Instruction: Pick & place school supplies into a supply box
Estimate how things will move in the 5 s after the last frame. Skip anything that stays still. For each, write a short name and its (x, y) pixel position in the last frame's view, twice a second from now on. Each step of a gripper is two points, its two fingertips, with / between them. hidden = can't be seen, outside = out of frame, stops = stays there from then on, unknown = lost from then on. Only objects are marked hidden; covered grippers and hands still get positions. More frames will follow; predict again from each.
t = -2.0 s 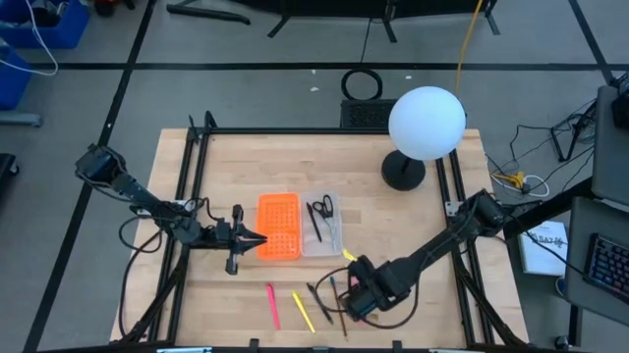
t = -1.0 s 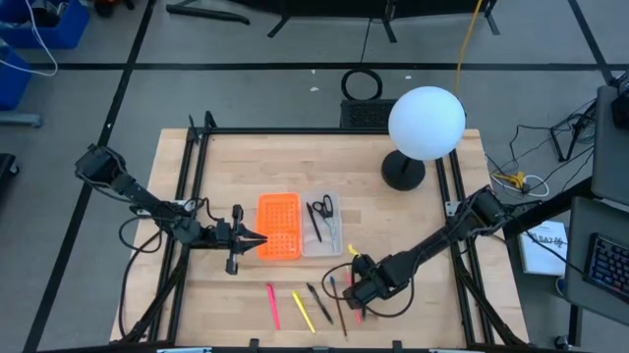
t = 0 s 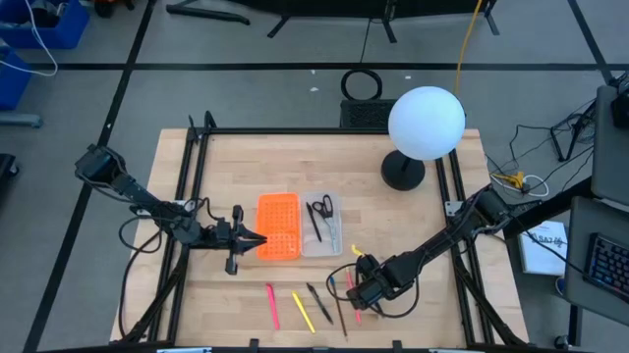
black pen: (372, 297) (374, 296) (377, 292) (379, 283) (350, 257) (328, 235) (326, 225) (328, 225) (326, 224) (321, 220) (317, 222)
robot's right gripper: (377, 288)/(378, 287) (375, 286)/(377, 285) (374, 286)/(375, 285) (370, 277)/(371, 276) (337, 258)/(338, 257) (316, 222)/(317, 221) (321, 222)/(322, 222) (324, 222)/(325, 222) (321, 220)/(322, 219) (313, 216)/(315, 216) (310, 216)/(315, 213)

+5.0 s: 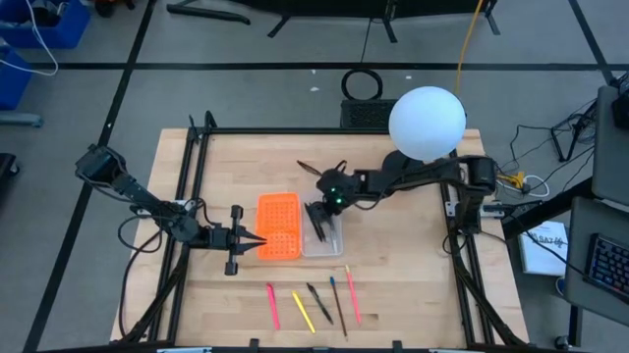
robot's left gripper: (266, 241)/(266, 243) (267, 226)/(267, 228) (267, 225)/(267, 228) (267, 226)/(268, 229) (275, 248)/(274, 250) (280, 287)/(277, 293) (281, 310)/(269, 317) (280, 300)/(267, 306) (280, 299)/(267, 305) (279, 315)/(266, 321) (276, 310)/(268, 313)
robot's right gripper: (310, 216)/(315, 213) (336, 209)/(337, 204) (374, 199)/(374, 199) (388, 210)/(388, 210) stops

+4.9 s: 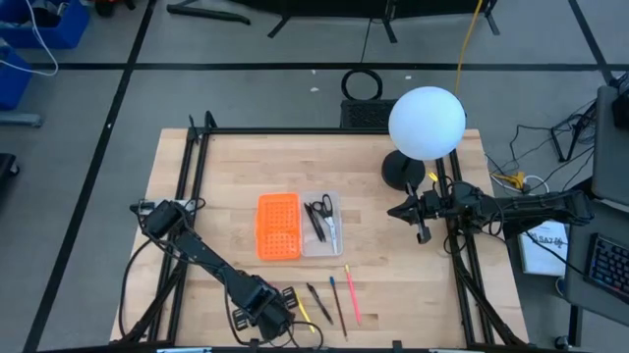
pink pen: hidden (271, 306) (275, 289) hidden hidden hidden hidden (313, 222) stops
robot's left gripper: (279, 309)/(268, 314) (271, 316)/(269, 316) (273, 291)/(272, 291) (299, 277)/(297, 277) (320, 245)/(319, 245) (314, 226)/(313, 226) (316, 230)/(313, 230) (317, 223)/(312, 224) (285, 246)/(285, 246) (274, 221)/(274, 222) (270, 217)/(270, 217)

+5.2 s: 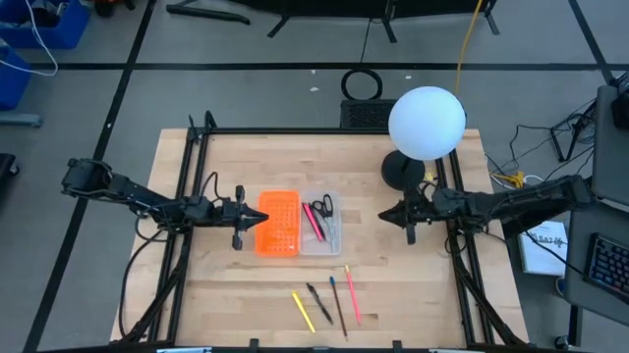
pink pencil: (353, 295) (353, 295) (353, 295) (354, 295) (354, 294) (352, 288) (338, 260) (324, 231) (313, 218) (305, 216) (304, 217)
robot's right gripper: (378, 214)/(378, 214) (356, 251)/(356, 251) (337, 262)/(338, 261) (342, 271)/(350, 265) (349, 273)/(355, 268) (355, 273)/(357, 272) (346, 278)/(347, 277) (315, 212)/(315, 212) (311, 195)/(312, 194) (310, 198)/(311, 198) (306, 199)/(312, 196)

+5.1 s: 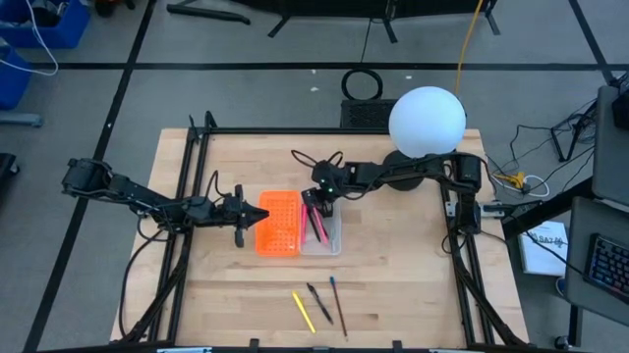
robot's left gripper: (270, 212)/(270, 215) (270, 212)/(270, 214) (270, 213)/(270, 216) (270, 216)/(270, 218) (285, 220)/(285, 223) (308, 243)/(308, 244) (329, 266)/(329, 267) (346, 280)/(336, 289) (339, 279)/(326, 284) (341, 282)/(331, 287) (342, 281)/(332, 285)
robot's right gripper: (307, 199)/(314, 197) (319, 205)/(325, 202) (319, 190)/(323, 185) (330, 195)/(330, 194) (356, 221)/(356, 221) (377, 221)/(377, 221) (387, 212)/(387, 212) stops

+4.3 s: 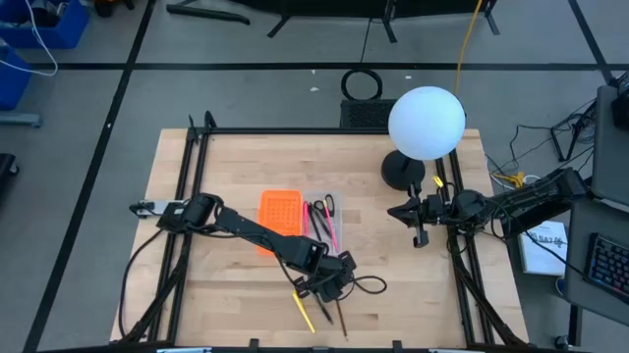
brown pencil with blue eraser: (339, 308) (340, 307) (340, 306) (339, 295) (337, 280) (328, 255) (318, 230) (313, 215) stops
robot's left gripper: (341, 280)/(331, 286) (343, 280)/(333, 284) (335, 281)/(329, 284) (334, 282)/(332, 283) (334, 258)/(334, 258) (327, 214)/(326, 214) (311, 192)/(311, 192) (316, 193)/(315, 194) (311, 197)/(310, 197) (312, 194)/(308, 195) (319, 195)/(314, 197)

